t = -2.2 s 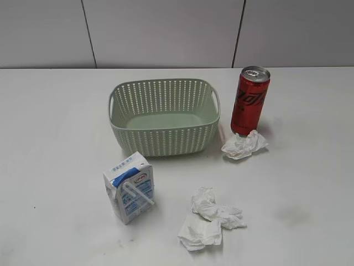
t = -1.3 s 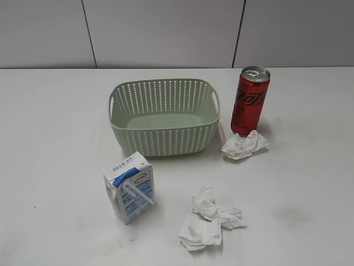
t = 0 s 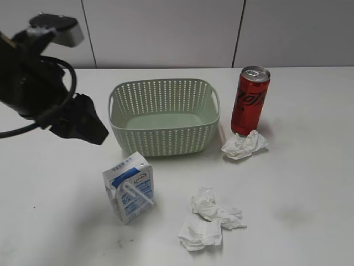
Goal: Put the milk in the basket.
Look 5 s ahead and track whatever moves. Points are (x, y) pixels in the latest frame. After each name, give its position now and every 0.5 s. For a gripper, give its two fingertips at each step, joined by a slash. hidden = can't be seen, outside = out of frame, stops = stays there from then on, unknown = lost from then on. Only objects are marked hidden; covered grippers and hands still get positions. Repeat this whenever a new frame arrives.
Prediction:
blue and white milk carton: (129, 188) (128, 190) (126, 192) stops
robot's left gripper: (83, 124)/(104, 139) (134, 141)/(147, 149) (145, 154)/(145, 154) (144, 103)/(145, 103) (90, 105)/(116, 121) (53, 100)/(79, 120) outside outside outside outside outside

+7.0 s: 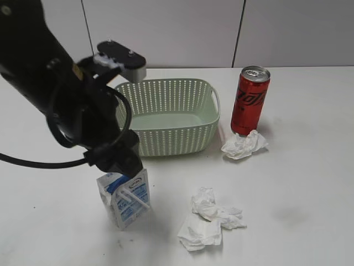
blue and white milk carton: (124, 193) (125, 194) (128, 196) (119, 146) (115, 89) (150, 79) (164, 106) (165, 112) stops
robot's left gripper: (115, 146)/(134, 171) (118, 178)/(137, 201) (126, 183)/(136, 195) (112, 172)/(120, 184) (113, 54)/(121, 67) (151, 63)/(158, 75) (166, 97)/(171, 107) (159, 85)/(175, 106) (84, 33)/(112, 43) outside/(28, 20) outside

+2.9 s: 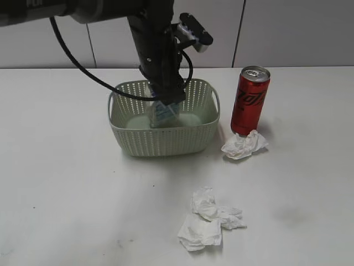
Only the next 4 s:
blue and white milk carton: (163, 105) (165, 112) stops
robot's left gripper: (164, 92)/(170, 102) (162, 93)/(176, 112) (100, 38)/(127, 50) (11, 13)/(44, 17) outside outside outside outside outside

